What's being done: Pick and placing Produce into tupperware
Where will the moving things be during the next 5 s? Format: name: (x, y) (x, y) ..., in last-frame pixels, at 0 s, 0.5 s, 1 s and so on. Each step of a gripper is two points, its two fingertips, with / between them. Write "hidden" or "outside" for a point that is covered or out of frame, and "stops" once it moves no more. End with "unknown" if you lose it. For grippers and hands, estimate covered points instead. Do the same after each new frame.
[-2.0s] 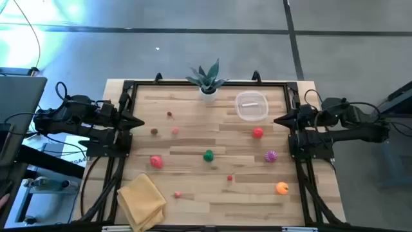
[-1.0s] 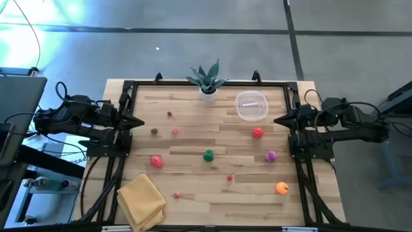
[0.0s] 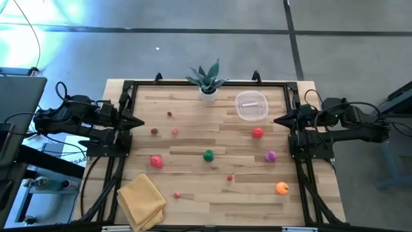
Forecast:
clear plastic container: (252, 106) (252, 106) (252, 106) (252, 106) (252, 106) (252, 106) (250, 108) (241, 119) (233, 129) (228, 131) (225, 130)
robot's left gripper: (145, 123)/(145, 123) (145, 123)/(145, 123) (141, 118)/(141, 118) (144, 115)/(144, 115) (178, 130)/(178, 130) stops
robot's right gripper: (273, 121)/(273, 121) (273, 121)/(273, 121) (273, 118)/(273, 118) (261, 98)/(261, 98) (254, 88)/(254, 88) (245, 105)/(245, 105) (239, 116)/(239, 116) (229, 130)/(229, 130) (220, 141)/(220, 141) (216, 132)/(216, 132) (210, 127)/(210, 127)

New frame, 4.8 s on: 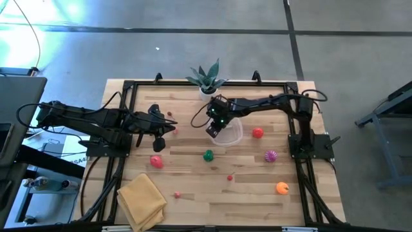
robot's left gripper: (176, 129)/(176, 129) (175, 129)/(175, 129) (175, 129)/(175, 129) (175, 131)/(175, 131) (175, 132)/(175, 132) (171, 131)/(171, 131) (166, 134)/(166, 134) stops
robot's right gripper: (211, 131)/(211, 131) (209, 126)/(209, 126) (216, 128)/(216, 128) (238, 116)/(238, 116) (263, 124)/(263, 124) (267, 136)/(270, 132) (265, 131)/(267, 127) (265, 126)/(268, 124) (263, 125)/(266, 123) (264, 126)/(268, 123) (261, 133)/(266, 130)

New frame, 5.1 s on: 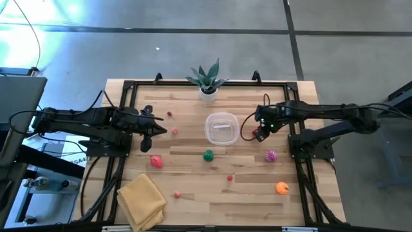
red toy tomato: (257, 133) (258, 133) (259, 133) (259, 134) (260, 135) (260, 137) (261, 138) (260, 137) hidden hidden (220, 121)
robot's right gripper: (260, 133)/(266, 129) (257, 132)/(264, 126) (256, 135)/(262, 129) (254, 137)/(261, 131) (254, 137)/(262, 131) (255, 141)/(262, 135) (257, 141)/(264, 136) (256, 141)/(263, 136) (241, 127)/(247, 122) (219, 122)/(224, 115) (217, 131)/(220, 123)

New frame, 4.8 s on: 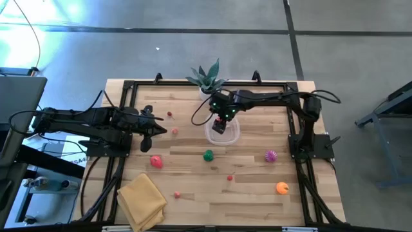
robot's right gripper: (217, 127)/(220, 120) (216, 131)/(219, 123) (216, 131)/(219, 122) (218, 130)/(222, 121) (241, 128)/(247, 118) (266, 134)/(277, 129) (270, 156)/(281, 152) (269, 159)/(280, 156) (266, 159)/(277, 156) (264, 157)/(274, 154) (264, 156)/(273, 154)

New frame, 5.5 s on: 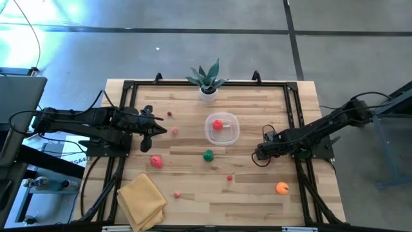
robot's right gripper: (264, 156)/(273, 154) (257, 155)/(266, 152) (237, 132)/(245, 127) (225, 123)/(232, 116) (225, 130)/(230, 123) (225, 131)/(230, 123) (224, 131)/(230, 122) (226, 129)/(232, 120) (246, 139)/(252, 128) (263, 157)/(273, 148) (275, 179)/(287, 172)

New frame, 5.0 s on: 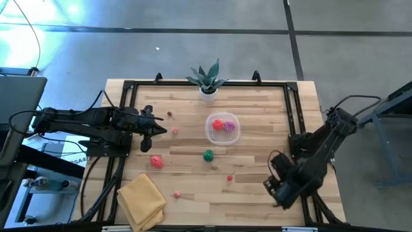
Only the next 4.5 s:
orange toy fruit: hidden (282, 188) (282, 188) (282, 188) (282, 188) (282, 188) (282, 188) (274, 177) (259, 160) (240, 133)
robot's right gripper: (275, 179)/(287, 172) (283, 189)/(296, 184) (279, 190)/(291, 185) (276, 190)/(288, 185) (275, 192)/(286, 188) (274, 192)/(285, 189) (275, 192)/(284, 189) (275, 192)/(284, 189) (260, 179)/(268, 174) (232, 132)/(239, 124)

